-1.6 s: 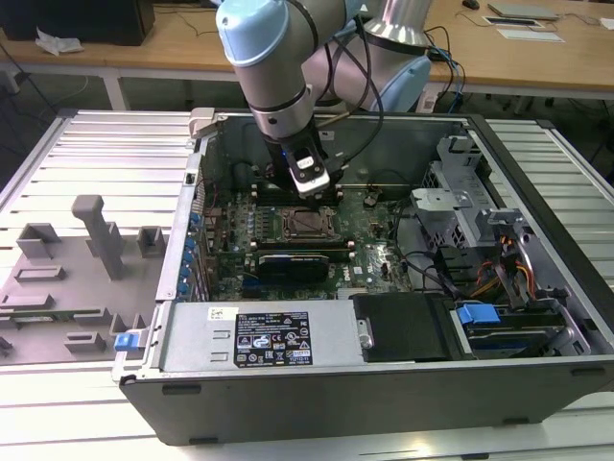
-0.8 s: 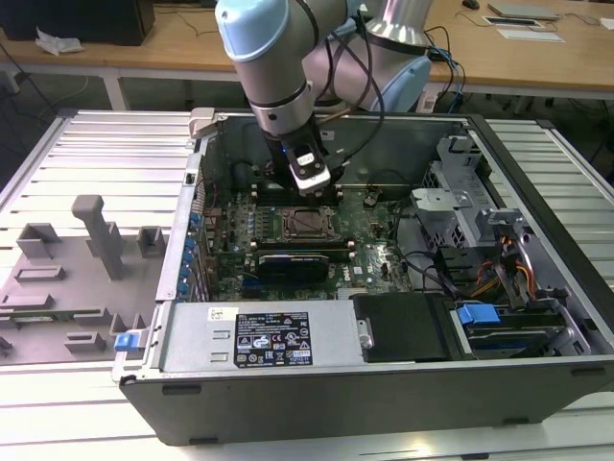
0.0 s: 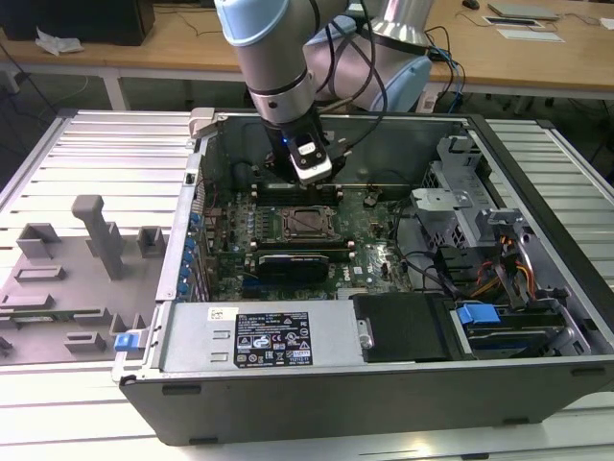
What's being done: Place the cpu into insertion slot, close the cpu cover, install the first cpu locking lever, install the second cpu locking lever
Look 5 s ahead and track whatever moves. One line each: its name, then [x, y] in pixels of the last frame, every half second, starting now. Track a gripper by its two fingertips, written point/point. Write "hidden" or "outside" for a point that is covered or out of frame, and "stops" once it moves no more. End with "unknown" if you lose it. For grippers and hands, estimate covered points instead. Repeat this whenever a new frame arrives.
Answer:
gripper: [317, 197]/[316, 197] [310, 199]/[310, 199] [306, 200]/[306, 200] [304, 205]/[304, 205] [303, 210]/[302, 210] [303, 212]/[303, 212] [302, 212]/[302, 212] [306, 212]/[305, 212] stops

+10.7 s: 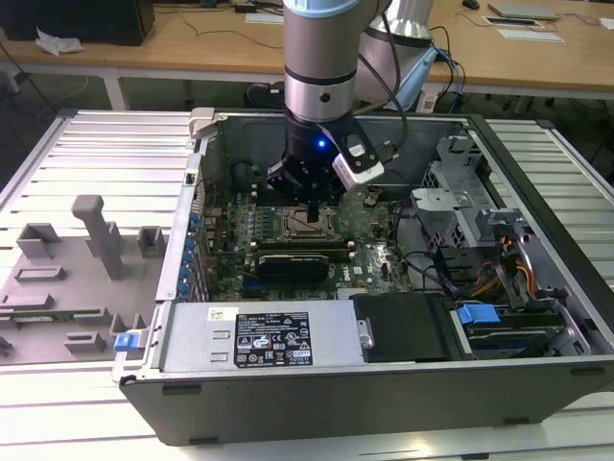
gripper: [313, 219]/[312, 219] [312, 223]/[311, 223] [310, 224]/[309, 224] [306, 223]/[305, 223] [304, 222]/[304, 222] [302, 222]/[302, 222] [301, 222]/[300, 222] [301, 226]/[300, 226] [300, 226]/[299, 226] [297, 228]/[297, 228] [296, 230]/[296, 230]

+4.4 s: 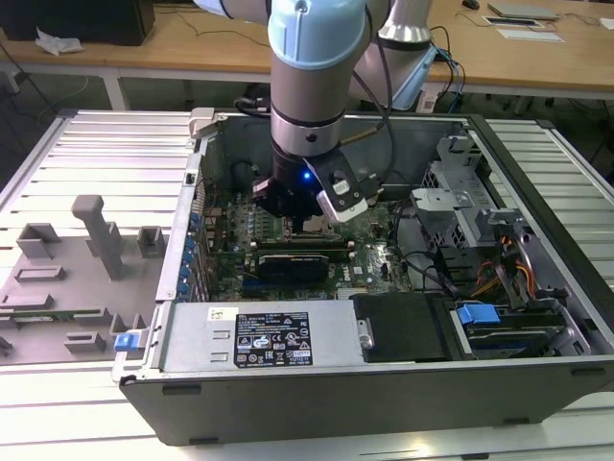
gripper: [298, 228]/[297, 228] [296, 230]/[296, 230] [296, 232]/[296, 232] [296, 233]/[295, 233] [294, 234]/[293, 234] [290, 233]/[289, 233] [287, 232]/[287, 232] [284, 233]/[283, 233] [282, 235]/[282, 235] stops

